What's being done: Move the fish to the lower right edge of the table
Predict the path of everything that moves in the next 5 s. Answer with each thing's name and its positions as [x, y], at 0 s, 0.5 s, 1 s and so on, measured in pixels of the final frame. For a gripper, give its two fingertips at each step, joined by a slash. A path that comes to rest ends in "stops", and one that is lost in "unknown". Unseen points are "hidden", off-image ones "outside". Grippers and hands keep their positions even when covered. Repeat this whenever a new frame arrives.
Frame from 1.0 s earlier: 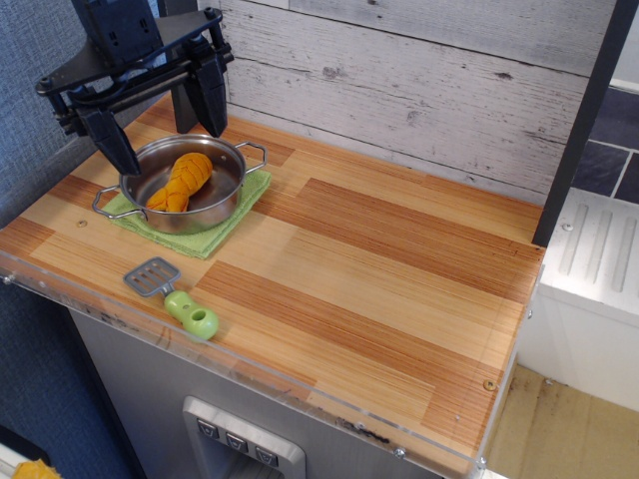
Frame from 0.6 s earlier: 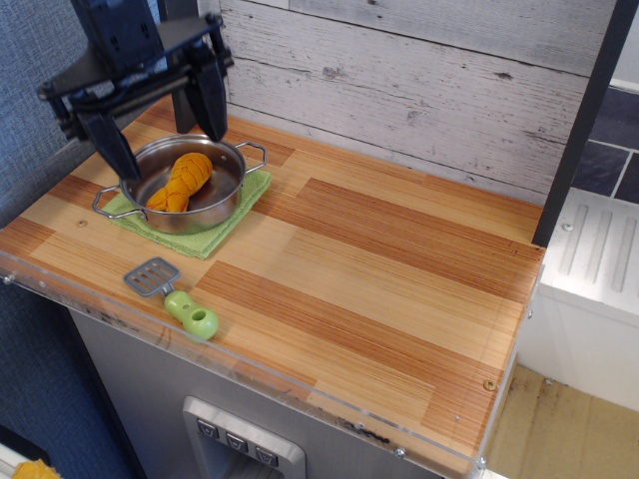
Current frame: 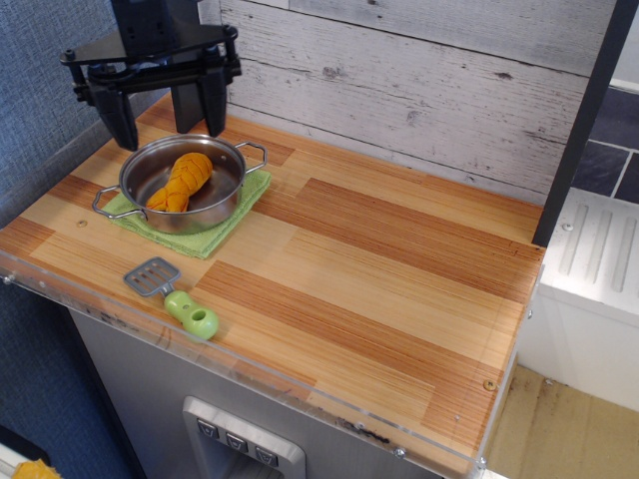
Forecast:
orange plush fish: [183, 184] [183, 184] [183, 184] [183, 184] [183, 187] [186, 185] [200, 180] [200, 123] [251, 127] [307, 222] [366, 304]
black robot gripper: [131, 150]/[215, 135] [115, 140]/[191, 143] [120, 157]/[190, 165] [147, 169]/[208, 178] [168, 185]/[203, 192] [176, 185]/[199, 189] [190, 172]/[212, 176] [189, 113]/[210, 117] [240, 117]/[260, 121] [296, 212]/[316, 218] [357, 291]/[377, 297]

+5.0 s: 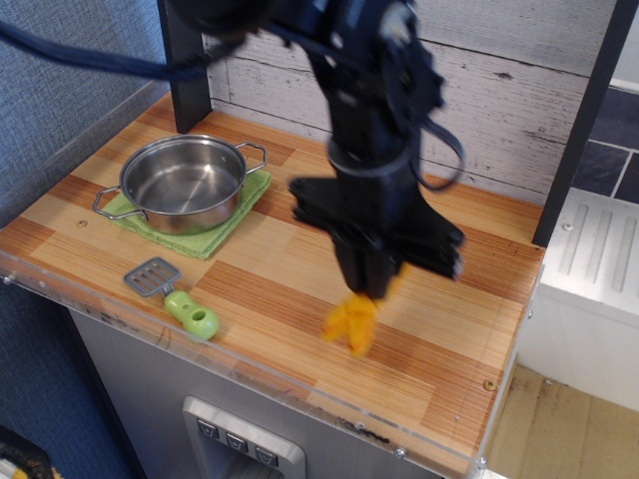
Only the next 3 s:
orange plush fish: [366, 304] [395, 357] [403, 360] [406, 355] stops
black robot gripper: [357, 291]/[377, 297] [386, 343]/[407, 353] [396, 349]/[423, 362] [377, 334]/[445, 366] [377, 290]/[461, 326] [364, 208]/[456, 240] [360, 202]/[451, 233]

